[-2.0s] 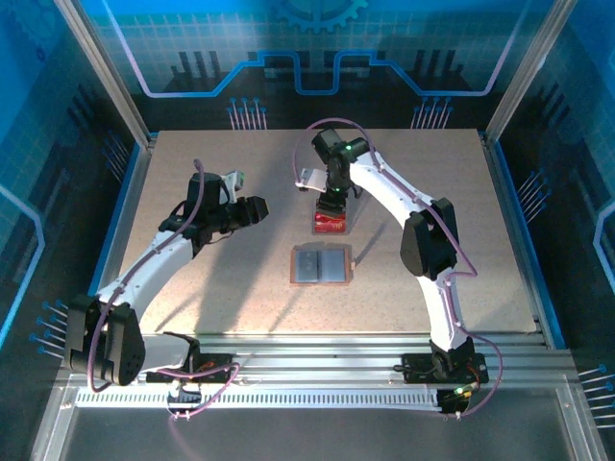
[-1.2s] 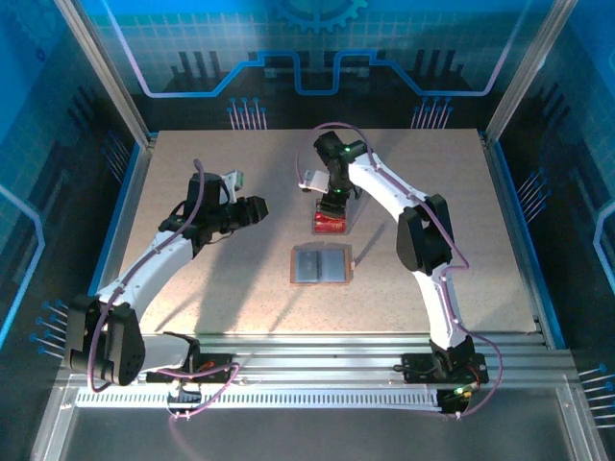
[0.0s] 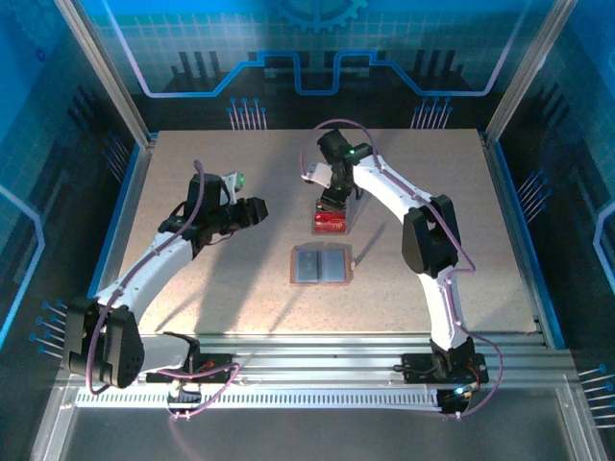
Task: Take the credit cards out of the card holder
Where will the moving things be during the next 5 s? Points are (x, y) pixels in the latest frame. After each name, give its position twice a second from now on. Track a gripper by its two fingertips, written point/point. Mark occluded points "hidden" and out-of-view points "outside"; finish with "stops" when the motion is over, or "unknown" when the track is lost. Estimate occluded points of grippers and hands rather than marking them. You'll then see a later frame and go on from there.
robot's left gripper: (257, 212)/(267, 209) (282, 231)/(289, 228) (292, 252)/(298, 248) (293, 261)/(296, 259) (293, 265)/(293, 265) (293, 268)/(293, 268) (292, 268)/(292, 268) (292, 269)/(292, 269) (292, 260)/(293, 260) (300, 262)/(305, 259) (298, 267)/(305, 262)
robot's right gripper: (331, 204)/(339, 184) (323, 213)/(338, 199) (314, 238)/(327, 236) (307, 253)/(317, 256) (308, 260)/(315, 263) (307, 262)/(314, 265) (309, 264)/(316, 267) stops

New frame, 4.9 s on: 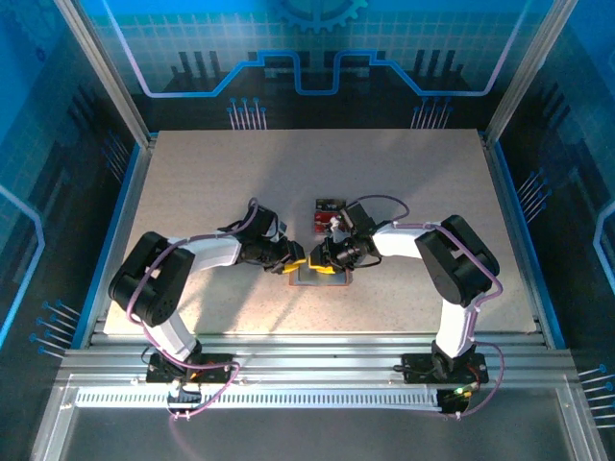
robot's left gripper: (298, 266)/(305, 261) (299, 267)/(304, 263) (304, 267)/(306, 265) (304, 267)/(306, 266) (312, 258)/(319, 253) (334, 259)/(341, 254) (342, 265)/(350, 261) (337, 267)/(346, 263) (331, 270)/(341, 266) (330, 266)/(340, 263) (333, 257)/(343, 254)
robot's right gripper: (310, 266)/(317, 269) (311, 267)/(318, 270) (311, 267)/(318, 270) (314, 259)/(322, 262) (326, 248)/(333, 252) (343, 252)/(351, 256) (353, 256)/(361, 261) (353, 256)/(362, 261) (353, 256)/(361, 261) (353, 256)/(362, 261) (352, 250)/(361, 255)

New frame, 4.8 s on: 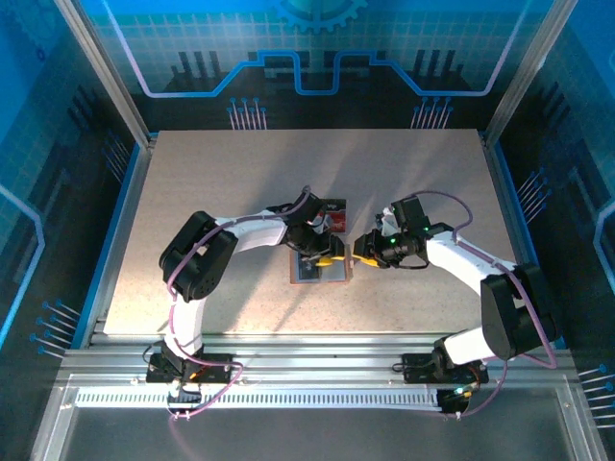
robot's left gripper: (332, 262)/(342, 258) (326, 250)/(336, 246) (300, 260)/(310, 255) (296, 263)/(303, 259) (300, 261)/(303, 259) (301, 264)/(301, 263) (299, 265)/(300, 265) (299, 266)/(300, 265) (300, 263)/(300, 263) (301, 268)/(301, 268) (300, 270)/(300, 270)
robot's right gripper: (353, 254)/(361, 258) (346, 245)/(355, 250) (322, 247)/(331, 251) (312, 254)/(321, 258) (311, 257)/(319, 260) (309, 261)/(316, 264) (310, 262)/(318, 265) (313, 261)/(321, 263) stops

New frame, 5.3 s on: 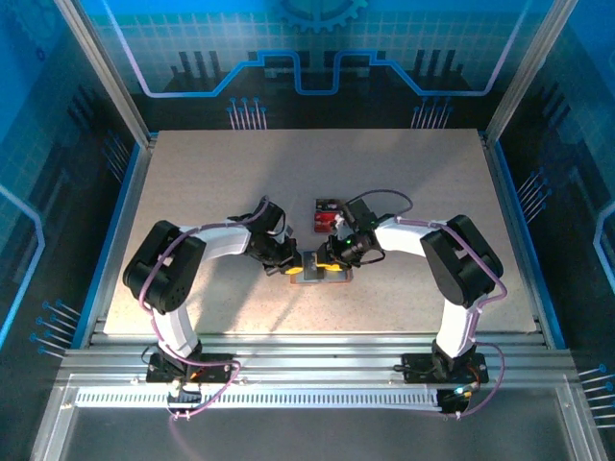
black credit card: (314, 266) (316, 265) (318, 265) (320, 264) (326, 262) (333, 260) (337, 252) (339, 251) (336, 241) (337, 215) (337, 200)
robot's left gripper: (301, 270)/(301, 270) (303, 270)/(303, 270) (304, 270)/(304, 270) (303, 270)/(303, 270) (303, 270)/(303, 270) (302, 270)/(302, 270) (301, 266)/(302, 265) (299, 263)/(300, 263) (290, 269)/(292, 268) (288, 267)/(289, 266) (287, 264)/(289, 263)
robot's right gripper: (318, 264)/(325, 267) (321, 265)/(325, 267) (323, 265)/(326, 266) (325, 263)/(326, 264) (332, 262)/(333, 262) (339, 262)/(339, 262) (344, 250)/(344, 250) (342, 251)/(342, 251) (338, 241)/(338, 241) (335, 211)/(335, 211) (334, 199)/(334, 199)

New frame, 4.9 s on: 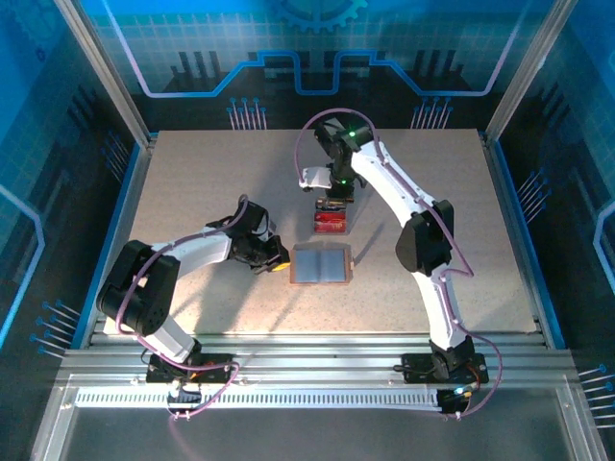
robot's right gripper: (334, 199)/(334, 199) (333, 199)/(333, 199) (334, 202)/(334, 198) (335, 204)/(336, 195) (340, 206)/(343, 196) (348, 208)/(356, 197) (341, 223)/(365, 198) (328, 245)/(354, 233) (307, 253)/(325, 256) (298, 259)/(313, 263) (293, 262)/(308, 266)

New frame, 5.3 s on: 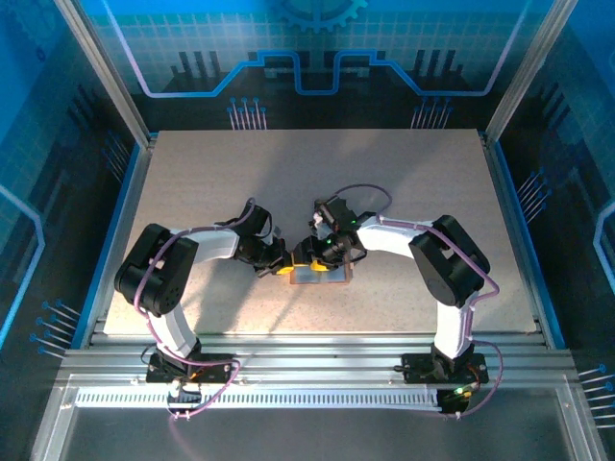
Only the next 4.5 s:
robot's left gripper: (292, 269)/(292, 269) (292, 269)/(292, 269) (292, 269)/(292, 269) (291, 269)/(291, 269) (289, 268)/(289, 268) (269, 250)/(279, 245) (229, 237)/(256, 223) (193, 235)/(224, 222) (190, 228)/(222, 223) (200, 217)/(231, 215)
robot's right gripper: (296, 264)/(312, 268) (299, 265)/(315, 268) (303, 264)/(318, 268) (307, 263)/(320, 268) (305, 258)/(319, 263) (331, 232)/(352, 239) (389, 212)/(418, 221) (412, 229)/(445, 231) (404, 215)/(436, 214) (398, 218)/(430, 214)

